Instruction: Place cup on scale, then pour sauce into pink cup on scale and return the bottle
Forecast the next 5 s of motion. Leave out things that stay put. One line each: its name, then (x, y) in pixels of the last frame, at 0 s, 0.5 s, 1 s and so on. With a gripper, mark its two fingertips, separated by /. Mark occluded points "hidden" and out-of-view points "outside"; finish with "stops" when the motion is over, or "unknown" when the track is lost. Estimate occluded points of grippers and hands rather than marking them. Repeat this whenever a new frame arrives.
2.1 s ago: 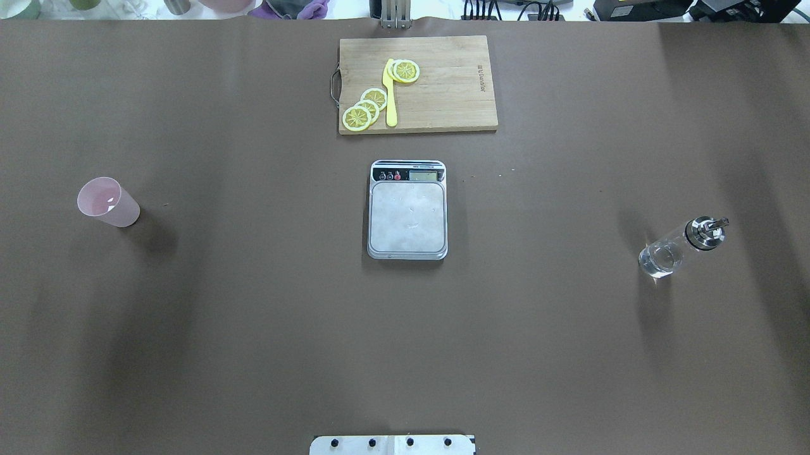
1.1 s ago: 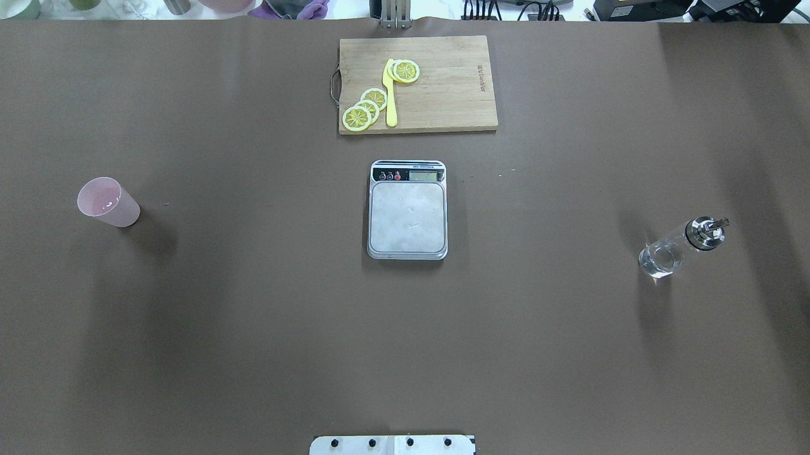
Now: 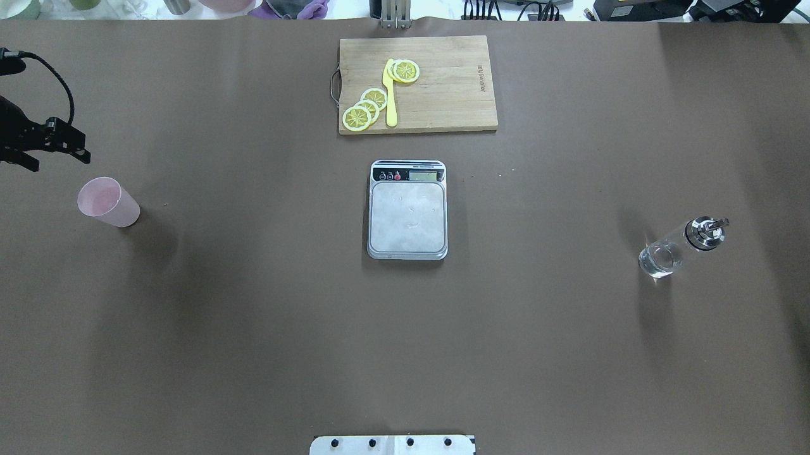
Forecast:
pink plastic cup: (109, 202) (109, 202) (109, 202) (109, 202) (109, 202) (110, 202) (123, 189) (177, 168) (253, 159) (335, 154) (390, 153)
robot's left gripper: (37, 165)/(86, 158) (59, 177)/(100, 172) (65, 185)/(99, 181) (66, 198)/(97, 195) (73, 201)/(93, 199) (85, 201)/(86, 201) (95, 190)/(96, 190) (144, 162)/(145, 161) (234, 159)/(235, 159) (314, 157)/(316, 157) (369, 155)/(370, 155)
robot's right gripper: outside outside outside outside outside (790, 207)/(807, 178) (768, 218)/(780, 185) (747, 234)/(755, 200) (736, 245)/(742, 211) (725, 253)/(731, 219) (701, 258)/(707, 225)

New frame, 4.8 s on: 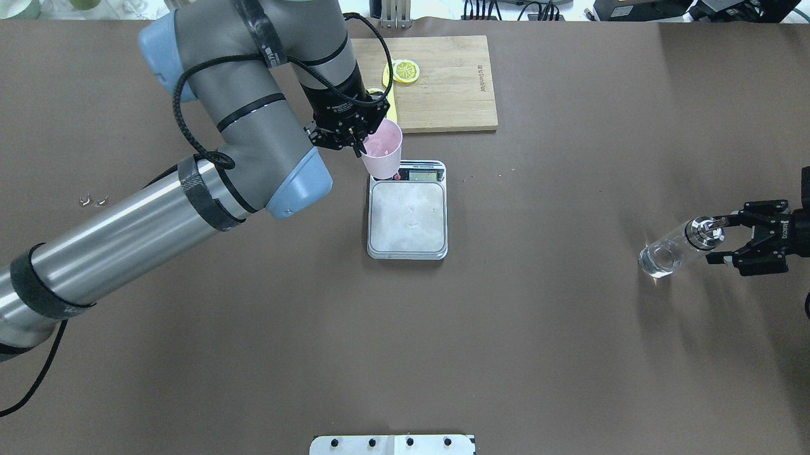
pink plastic cup: (381, 148) (403, 161) (413, 171) (417, 179) (424, 188) (431, 198) stops
robot's left gripper: (356, 151)/(357, 150) (382, 165)/(383, 164) (392, 173)/(393, 173) (398, 183)/(399, 183) (407, 196)/(408, 196) (407, 198)/(414, 195) (389, 200)/(421, 184) (364, 193)/(401, 174) (304, 175)/(347, 158) (215, 152)/(268, 140) (139, 145)/(192, 140)
robot's right gripper: (708, 257)/(714, 223) (696, 260)/(702, 226) (695, 261)/(701, 228) (699, 266)/(704, 233) (696, 272)/(700, 238) (681, 280)/(684, 244) (678, 285)/(682, 247) (673, 290)/(677, 249) (661, 284)/(665, 243) (648, 276)/(653, 235) (646, 270)/(650, 240)

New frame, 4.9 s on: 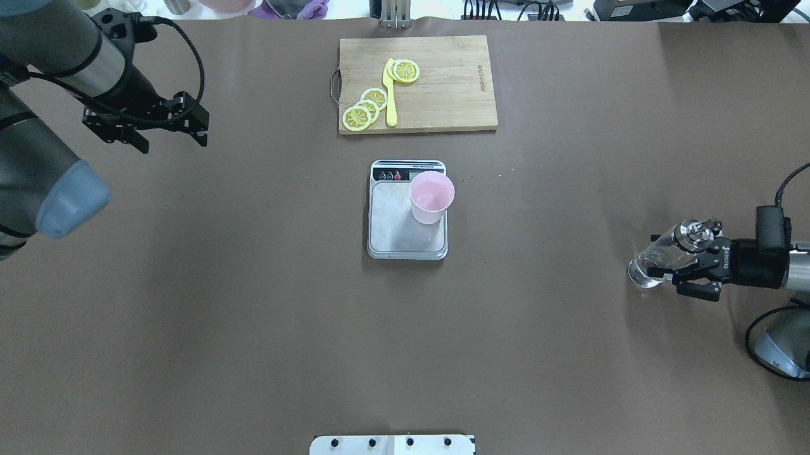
clear glass bottle with metal spout: (671, 253) (682, 235) (683, 192) (659, 145) (624, 122) (584, 108) (554, 130) (547, 145) (539, 154) (528, 160) (518, 167)
robot's left gripper: (148, 146)/(201, 140) (61, 138)/(116, 139) outside/(32, 149) outside outside outside outside stops
robot's right gripper: (647, 271)/(650, 240) (654, 256)/(659, 227) (656, 209)/(663, 182) (633, 165)/(644, 138) (598, 131)/(612, 106) (560, 133)/(577, 107) (533, 155)/(551, 127) (529, 170)/(547, 140) (526, 173)/(546, 142) (524, 178)/(544, 147) (512, 185)/(531, 154)

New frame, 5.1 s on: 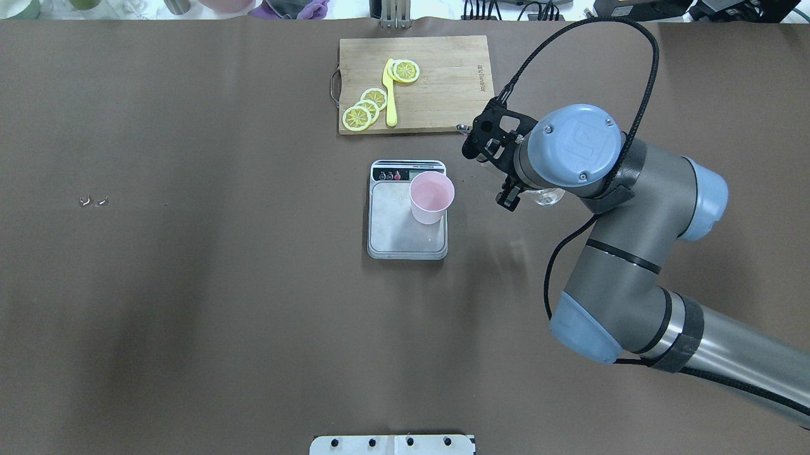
clear glass bottle with metal spout: (516, 168) (506, 173) hidden hidden hidden hidden hidden hidden (524, 198) stops
robot's right gripper: (509, 187)/(528, 156) (507, 199)/(524, 167) (518, 203)/(534, 171) (526, 203)/(543, 171) (520, 202)/(536, 169) (514, 202)/(528, 169) (516, 207)/(529, 173) (523, 216)/(534, 181) (528, 219)/(538, 185) (534, 222)/(543, 187) (535, 225)/(543, 189)

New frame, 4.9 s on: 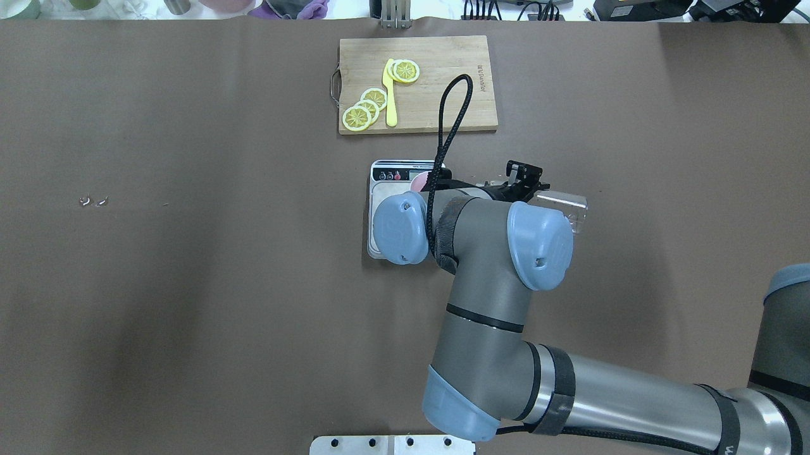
clear glass bottle with metal spout: (528, 203) (525, 206) (526, 208) (528, 210) (529, 212) (529, 208) (533, 200) (534, 180) (541, 151) (556, 126) (608, 109)
robot's right gripper: (535, 224)/(543, 188) (533, 228)/(541, 191) (534, 230)/(542, 193) (535, 229)/(543, 193) (536, 231)/(544, 195) (531, 229)/(540, 193) (531, 226)/(544, 188) (523, 204)/(540, 168) (516, 168)/(538, 133) (539, 148)/(562, 116) (585, 132)/(605, 102)

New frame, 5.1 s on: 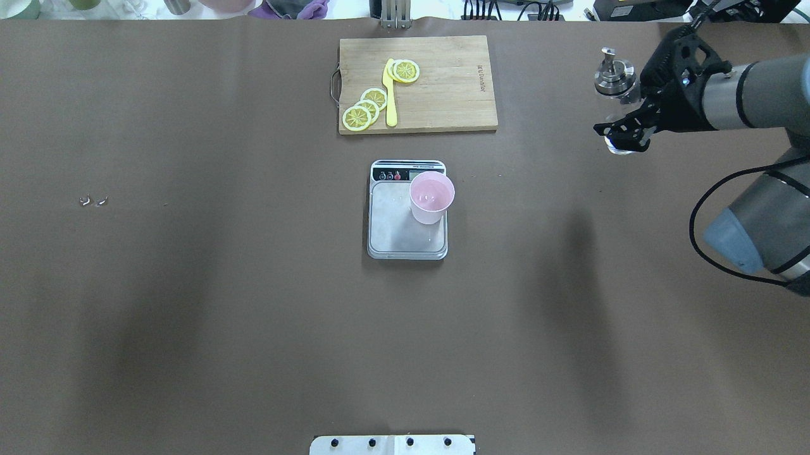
clear glass bottle with metal spout: (618, 106) (670, 114) (707, 138) (732, 157) (743, 168) (749, 175) (747, 178) (741, 182) stops
robot's right gripper: (596, 130)/(615, 101) (649, 136)/(664, 108) (678, 155)/(691, 128) (704, 175)/(715, 149) (715, 184)/(725, 159) (722, 191)/(733, 168) (721, 192)/(733, 170) (714, 194)/(727, 173) stops

